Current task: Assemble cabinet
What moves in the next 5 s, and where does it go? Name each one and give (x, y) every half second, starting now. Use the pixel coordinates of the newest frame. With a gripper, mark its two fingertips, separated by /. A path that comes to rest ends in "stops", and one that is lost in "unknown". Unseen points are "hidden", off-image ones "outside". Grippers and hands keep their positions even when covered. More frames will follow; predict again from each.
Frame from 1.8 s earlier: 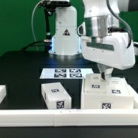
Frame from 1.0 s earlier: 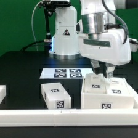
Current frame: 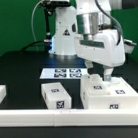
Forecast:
gripper: (92, 74)/(107, 80) (96, 76)/(101, 78) (98, 78)/(99, 78) (100, 80)/(102, 81) (100, 80)/(101, 81) (98, 70)/(108, 72) (96, 68)/(112, 72) (96, 65)/(120, 66) (87, 66)/(115, 66) (79, 69)/(108, 68) (79, 72)/(105, 71)

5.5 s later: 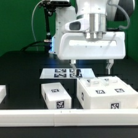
white cabinet body: (107, 94) (107, 94) (107, 95) (107, 95) (107, 91) (107, 88) (107, 81) (108, 80) (108, 79) (109, 79) (109, 81)
white cabinet door with handle: (96, 86) (96, 86) (96, 87) (96, 87) (95, 82) (95, 78) (99, 76) (99, 76) (100, 76) (101, 77) (101, 79)
white cabinet door with handle: (114, 85) (114, 85) (114, 86) (114, 86) (114, 81) (114, 78) (118, 76) (118, 76) (120, 76) (120, 77) (121, 79)
gripper: (79, 75)/(105, 74) (83, 85)/(108, 85) (88, 86)/(106, 86) (94, 86)/(100, 86) (98, 71)/(105, 71) (97, 69)/(104, 69) (98, 58)/(106, 58) (100, 53)/(108, 52) (103, 55)/(111, 55) (104, 49)/(112, 49) (103, 51)/(112, 51)

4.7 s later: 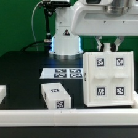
white cabinet body: (109, 79) (110, 81) (111, 83) stops
white cabinet door with handle: (101, 77) (102, 81) (103, 85) (103, 87) stops
white cabinet door with handle: (120, 77) (121, 81) (123, 85) (124, 87) stops
gripper: (103, 50)/(111, 50) (103, 52)/(112, 53) (109, 55)/(118, 55) (106, 54)/(122, 55) (82, 34)/(114, 33) (42, 55)/(71, 54) (38, 65)/(68, 65) (40, 85)/(68, 85) (45, 83)/(73, 83) (35, 86)/(64, 85) (33, 89)/(61, 89)

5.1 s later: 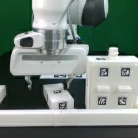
white rectangular cabinet top: (58, 97) (58, 97) (58, 97) (59, 97) (61, 84) (64, 70) (66, 56) (90, 38) (102, 33) (107, 36) (112, 39)
gripper: (34, 89)/(63, 88) (38, 87)/(67, 86) (42, 94)/(70, 94) (44, 96)/(69, 95) (40, 89)/(60, 89) (49, 61)/(69, 61) (53, 55)/(74, 55) (69, 34)/(91, 34) (84, 34)/(106, 34) (94, 37)/(116, 38) (97, 42)/(119, 43)

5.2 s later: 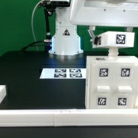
white cabinet body: (112, 84) (109, 85) (108, 85) (108, 85) (102, 85) (100, 85) stops
white cabinet door with handle: (103, 87) (100, 88) (98, 88) (98, 88) (91, 88) (90, 89) stops
white cabinet door with handle: (124, 87) (121, 88) (119, 89) (119, 88) (113, 88) (111, 89) stops
white rectangular cabinet top: (114, 40) (112, 41) (111, 42) (112, 45) (105, 45) (99, 50) stops
gripper: (97, 44)/(119, 44) (98, 44)/(120, 44) (95, 46)/(118, 47) (96, 49)/(118, 50) (91, 49)/(115, 50) (87, 49)/(114, 51) (83, 43)/(118, 45) (86, 43)/(122, 44) (86, 41)/(121, 44) (81, 38)/(117, 40) (86, 47)/(122, 49)

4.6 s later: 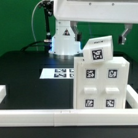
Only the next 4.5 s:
white cabinet body: (100, 85) (101, 85) (104, 86) (105, 86) (108, 86) (112, 87) (114, 87) stops
white cabinet door with handle: (90, 89) (91, 89) (94, 89) (95, 89) (97, 89) (102, 90) (105, 90) stops
white cabinet door with handle: (111, 89) (112, 89) (115, 89) (116, 89) (119, 90) (124, 90) (127, 90) stops
white rectangular cabinet top: (98, 49) (99, 49) (103, 49) (104, 49) (108, 50) (114, 50) (116, 50) stops
gripper: (82, 40)/(117, 42) (85, 47)/(122, 49) (90, 47)/(116, 48) (92, 46)/(117, 49) (97, 45)/(118, 51) (104, 45)/(113, 52) (112, 45)/(113, 52) (116, 42)/(118, 50) (116, 34)/(136, 39) (110, 34)/outside

